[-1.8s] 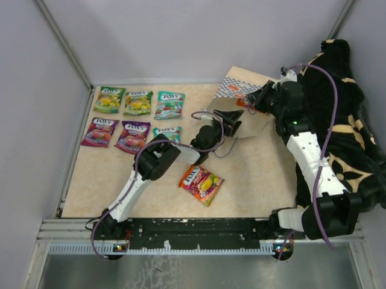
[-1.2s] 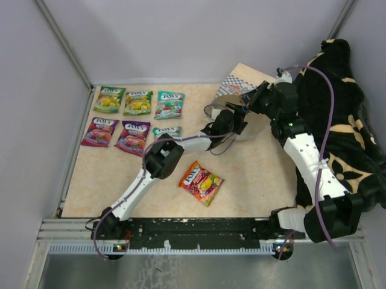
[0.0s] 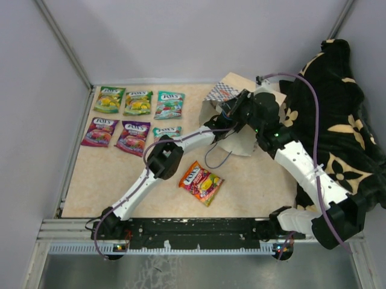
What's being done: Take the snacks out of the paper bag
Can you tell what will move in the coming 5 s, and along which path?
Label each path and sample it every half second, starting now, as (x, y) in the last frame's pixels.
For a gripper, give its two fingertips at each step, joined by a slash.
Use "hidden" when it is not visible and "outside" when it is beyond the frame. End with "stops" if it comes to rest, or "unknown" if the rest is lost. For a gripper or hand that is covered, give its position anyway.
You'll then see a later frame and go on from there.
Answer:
checkered paper bag: (240, 113) (239, 115) (238, 115) (235, 115) (237, 106) (239, 94) (243, 99) (248, 104) (262, 108) (270, 109) (270, 108)
orange candy packet: hidden hidden hidden (236, 119) (225, 122) (217, 127) (213, 136) (209, 144) (207, 149) stops
robot's left gripper: (245, 122)/(255, 109) (243, 123)/(249, 114) (241, 120)/(241, 120) (234, 120)/(234, 120) (222, 122)/(222, 122) (211, 126)/(211, 126) (196, 150)/(196, 150) (205, 144)/(205, 144) (192, 129)/(202, 133) (192, 124)/(202, 129) (181, 132)/(195, 138)
robot's right gripper: (221, 103)/(221, 103) (216, 106)/(216, 106) (218, 105)/(218, 105) (223, 99)/(223, 99) (230, 94)/(231, 94) (243, 85)/(243, 85) (249, 68)/(249, 68) (261, 54)/(261, 54) (283, 68)/(283, 68) (293, 77)/(296, 83) (284, 57)/(303, 72)

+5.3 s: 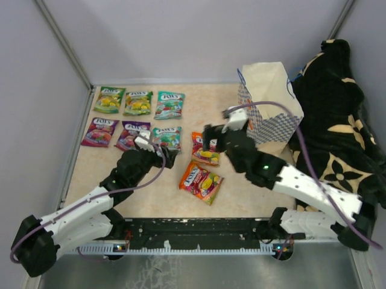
orange candy packet: (206, 149) (207, 140) (207, 130) (204, 117) (205, 108) stops
orange candy packet: (201, 183) (201, 183) (201, 183) (201, 183) (201, 183) (201, 183) (201, 183) (201, 183) (201, 183) (201, 183) (200, 174)
robot's left gripper: (160, 145)/(178, 150) (163, 172)/(179, 174) (165, 179)/(181, 181) (167, 180)/(182, 182) (168, 178)/(183, 181) (169, 178)/(184, 181) (163, 157)/(181, 159) (155, 141)/(173, 149) (150, 141)/(167, 148) stops
robot's right gripper: (205, 130)/(229, 126) (200, 162)/(216, 161) (199, 146)/(212, 146) (191, 131)/(205, 126) (198, 123)/(212, 117) (198, 115)/(215, 109) (200, 133)/(218, 123) (201, 175)/(212, 160) (198, 190)/(204, 171) (195, 186)/(203, 168) (196, 174)/(210, 160)

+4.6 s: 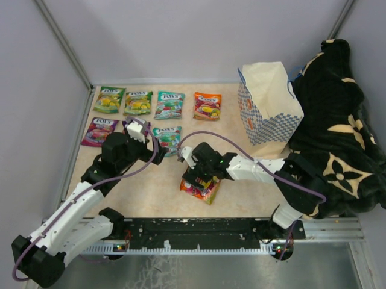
orange candy packet: (201, 184) (200, 171) (212, 156) (213, 155) (211, 153) (204, 146) (201, 142) (200, 142) (200, 142) (201, 141) (206, 139)
robot's right gripper: (194, 185)/(203, 168) (196, 170)/(211, 158) (207, 149)/(227, 145) (211, 130)/(219, 129) (222, 160)/(229, 159) (215, 153)/(222, 152) (212, 146)/(220, 145) (201, 134)/(222, 130) (188, 135)/(206, 125) (194, 142)/(205, 136) (201, 137)/(213, 134)

